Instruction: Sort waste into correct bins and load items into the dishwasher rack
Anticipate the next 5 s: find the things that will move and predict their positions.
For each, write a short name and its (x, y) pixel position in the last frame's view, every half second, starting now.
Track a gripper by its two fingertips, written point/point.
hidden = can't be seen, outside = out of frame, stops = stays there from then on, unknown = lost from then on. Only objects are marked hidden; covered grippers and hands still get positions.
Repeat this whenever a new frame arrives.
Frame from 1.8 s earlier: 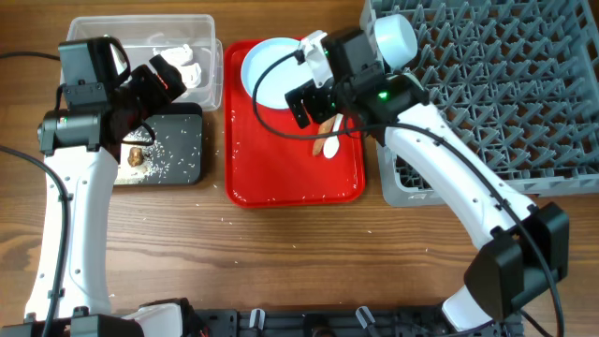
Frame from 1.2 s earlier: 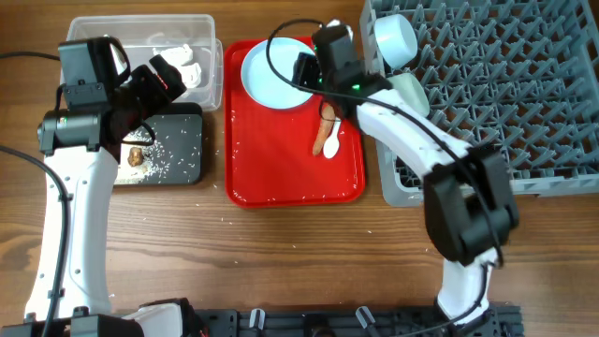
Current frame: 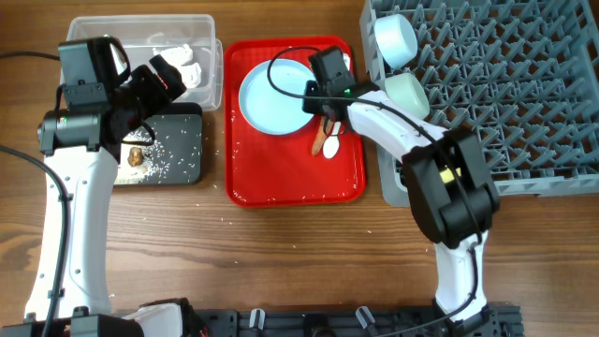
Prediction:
light blue plate: (278, 96) (304, 51) hidden hidden (459, 58) stops
orange carrot: (325, 127) (325, 127) (325, 127) (325, 127) (325, 127) (325, 127) (325, 127) (325, 127) (325, 127) (317, 125) (270, 102)
robot's left gripper: (140, 102)/(179, 74) (140, 102)/(179, 74) (140, 102)/(179, 74) (140, 102)/(179, 74) (140, 102)/(179, 74) (140, 99)/(178, 71) (246, 91)/(289, 83) (295, 125)/(336, 131) (305, 124)/(334, 132) (311, 125)/(314, 125) (277, 101)/(281, 101)
robot's right gripper: (318, 96)/(318, 96) (356, 40)/(356, 40) (540, 4)/(540, 4) (507, 4)/(507, 4) (471, 42)/(491, 34) (468, 18)/(537, 15) (434, 74)/(494, 72) (430, 96)/(487, 98) (428, 98)/(485, 100) (423, 96)/(479, 97) (422, 93)/(477, 94)

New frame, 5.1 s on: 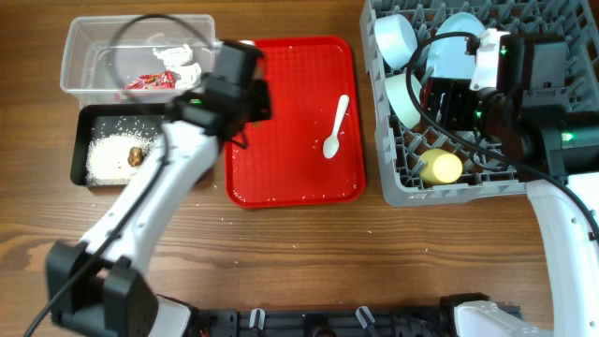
orange carrot: (256, 95) (143, 137) (149, 142) stops
white plastic spoon: (335, 128) (335, 128) (335, 128) (335, 129) (336, 129) (337, 130) (337, 133) (338, 138) hidden hidden (437, 129)
robot's left gripper: (252, 97)/(255, 97) (141, 136)/(144, 133) (151, 158)/(161, 142) (142, 139)/(167, 112) (153, 138)/(190, 105) stops
robot's right gripper: (422, 93)/(477, 95) (422, 94)/(477, 95) (419, 87)/(474, 87) (384, 67)/(428, 71) (321, 121)/(347, 126) (328, 143)/(348, 147) (330, 141)/(341, 142) (335, 145)/(336, 145) (397, 86)/(398, 87) (457, 118)/(458, 120) (463, 89)/(504, 128)

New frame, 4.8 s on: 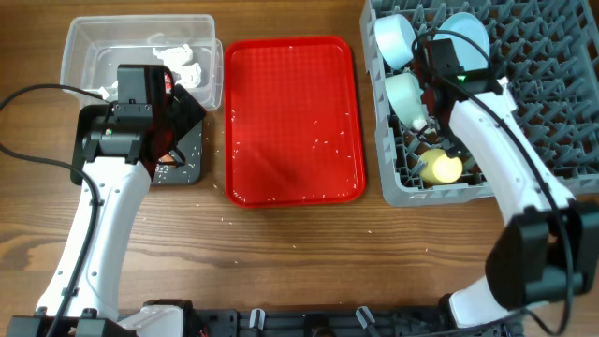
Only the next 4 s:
robot's left gripper: (154, 138)/(190, 105) (154, 138)/(190, 105) (154, 138)/(190, 105) (155, 138)/(191, 105) (155, 138)/(191, 105) (155, 138)/(191, 105) (158, 130)/(201, 116) (151, 175)/(198, 170) (152, 181)/(199, 177)
robot's right gripper: (451, 105)/(469, 143) (453, 134)/(510, 145) (450, 131)/(510, 132) (406, 177)/(451, 172) (401, 180)/(450, 167) stops

